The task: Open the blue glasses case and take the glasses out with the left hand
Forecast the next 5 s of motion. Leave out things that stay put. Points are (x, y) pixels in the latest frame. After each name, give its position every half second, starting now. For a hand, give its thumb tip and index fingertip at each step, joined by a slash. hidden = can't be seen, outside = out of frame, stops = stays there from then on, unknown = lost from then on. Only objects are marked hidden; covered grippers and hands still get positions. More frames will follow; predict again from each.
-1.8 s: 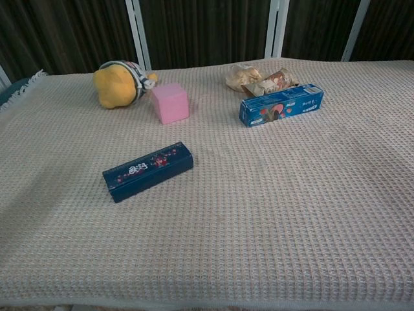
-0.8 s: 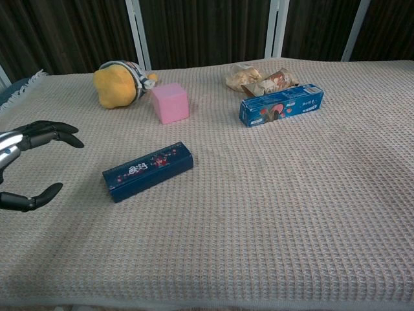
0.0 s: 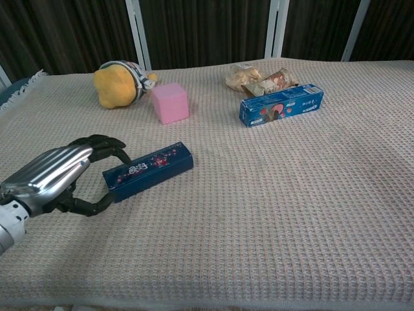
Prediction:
left robot hand: (113, 194)/(130, 163) (120, 190)/(135, 166) (119, 189)/(132, 168) (117, 190)/(130, 171) (118, 189)/(129, 172) (119, 187)/(129, 171) (116, 182)/(127, 169) (113, 166)/(123, 159) (104, 148)/(113, 134) (103, 150)/(119, 136) (107, 168)/(128, 161)

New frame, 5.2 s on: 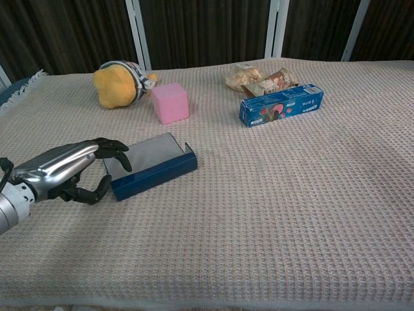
blue glasses case: (149, 166) (140, 174) (116, 199) (123, 212) (142, 217) (161, 215) (175, 209) (180, 197) (181, 193) stops
wire-frame glasses: hidden hidden hidden hidden (162, 206) (176, 197) (184, 188) (186, 178) (186, 174) stops
left robot hand: (109, 176)/(130, 171) (91, 190)/(107, 191) (87, 221)/(102, 224) (118, 238)/(139, 236) (153, 225)/(177, 227) (174, 204)/(198, 209) (185, 186)/(200, 188) (180, 164)/(186, 169) (178, 153)/(190, 147) (175, 154)/(185, 144) (178, 160)/(186, 150)

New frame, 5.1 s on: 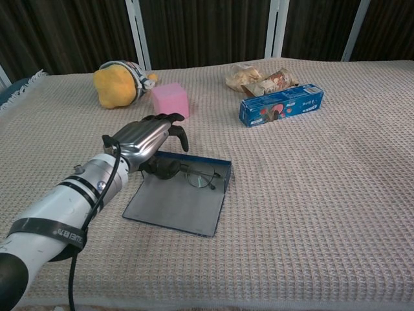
blue glasses case: (180, 192) (180, 192) (180, 194) (180, 193) (179, 182) (175, 164) (166, 149) (158, 145) (138, 142) (124, 148) (125, 148)
wire-frame glasses: (186, 174) (186, 174) (184, 175) (185, 174) (183, 162) (180, 145) (176, 149) (179, 198) stops
left robot hand: (179, 161)/(186, 152) (178, 161)/(185, 155) (177, 162)/(184, 156) (177, 161)/(185, 156) (175, 149)/(183, 143) (171, 130)/(177, 124) (163, 118)/(168, 110) (155, 114)/(160, 107) (133, 114)/(138, 108) (115, 127)/(118, 108) (114, 132)/(116, 95)

